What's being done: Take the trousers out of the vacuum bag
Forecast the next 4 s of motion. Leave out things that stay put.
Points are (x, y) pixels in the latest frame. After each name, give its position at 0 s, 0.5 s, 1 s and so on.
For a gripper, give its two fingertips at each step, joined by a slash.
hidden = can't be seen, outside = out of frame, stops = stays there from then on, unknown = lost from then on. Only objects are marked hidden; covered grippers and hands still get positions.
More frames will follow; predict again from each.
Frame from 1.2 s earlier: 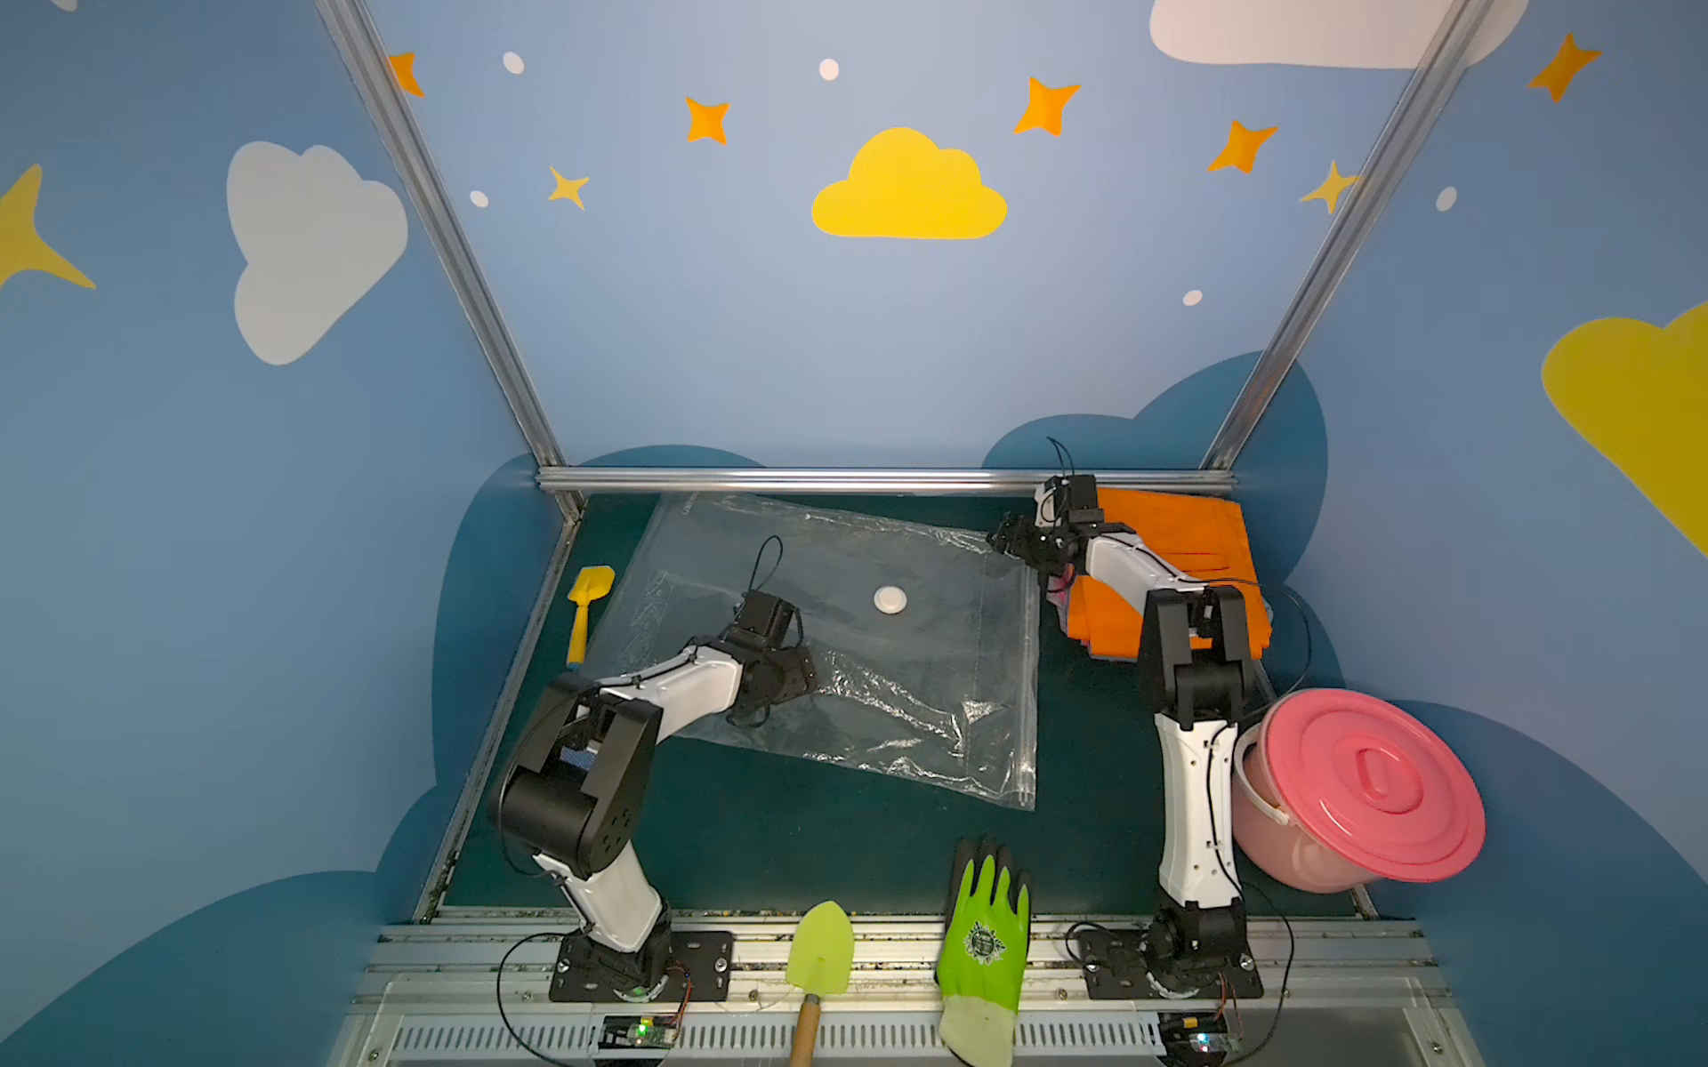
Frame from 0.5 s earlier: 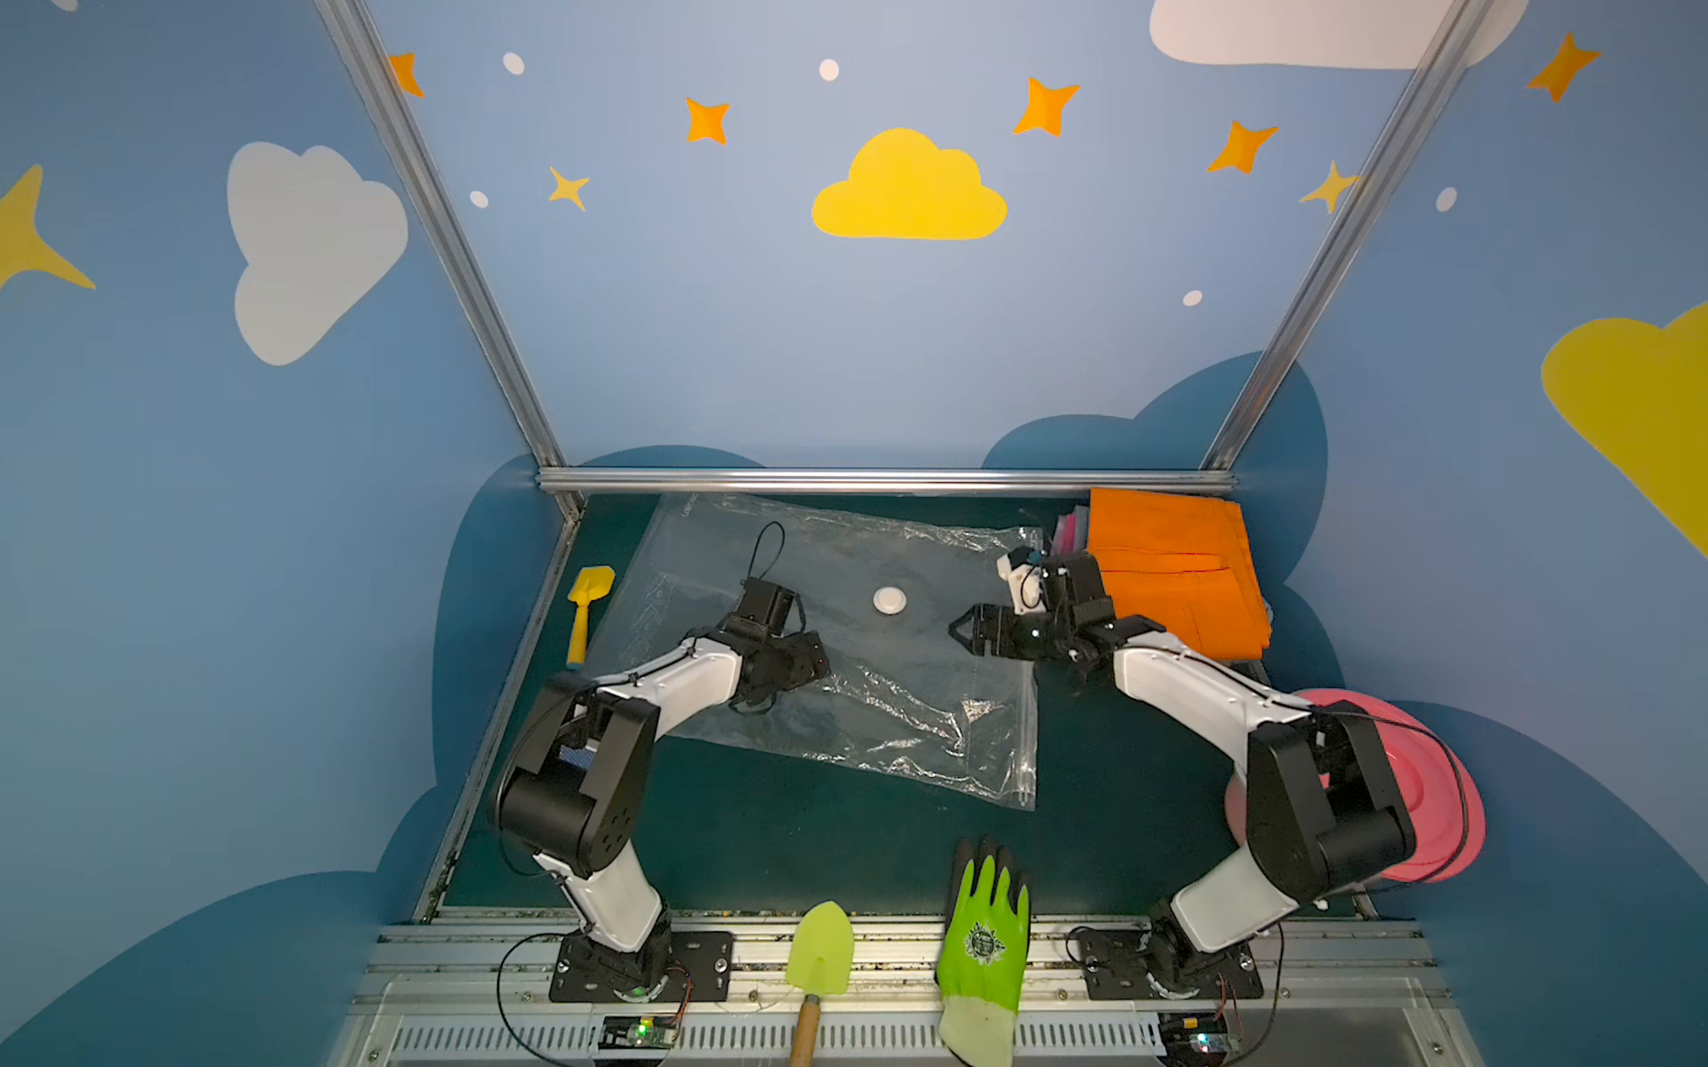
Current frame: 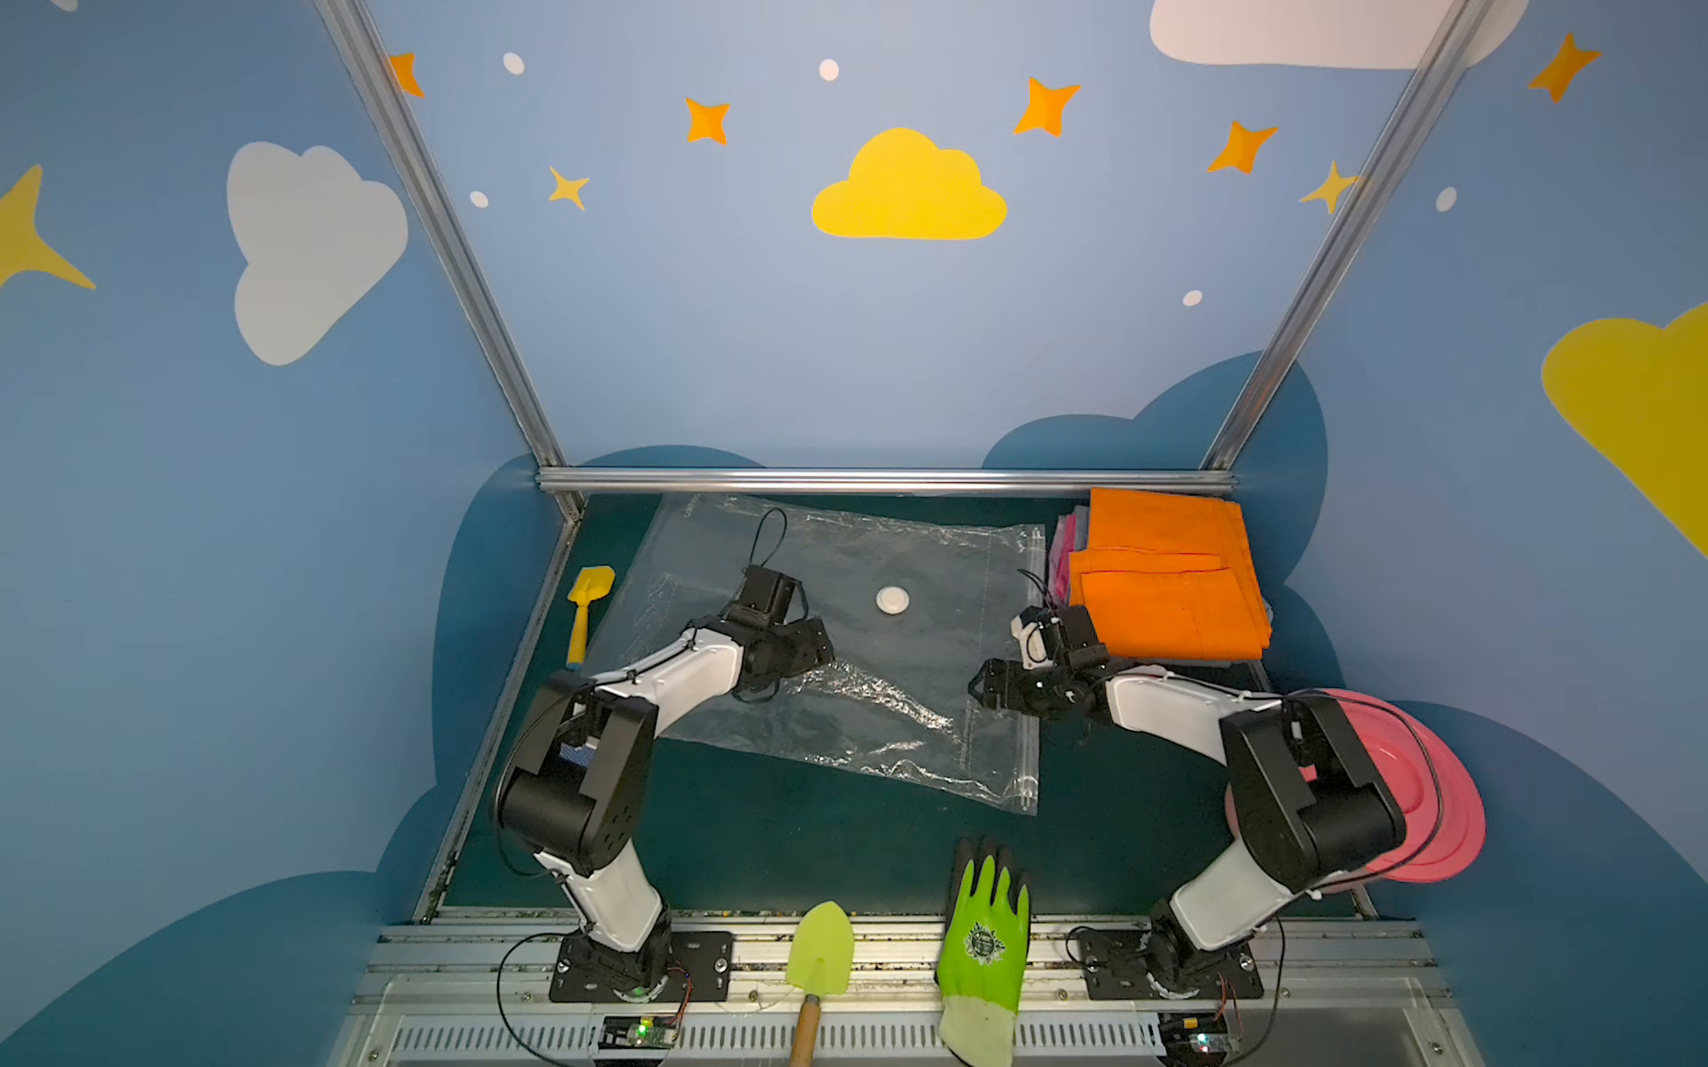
robot's left gripper: (781, 669)/(830, 649) (713, 616)/(767, 596) (623, 649)/(683, 628) (636, 663)/(699, 646) stops
robot's right gripper: (971, 688)/(1018, 697) (984, 641)/(1031, 649) (1043, 623)/(1094, 634) (1093, 646)/(1152, 661) (1103, 645)/(1163, 657) (1089, 642)/(1150, 649) stops

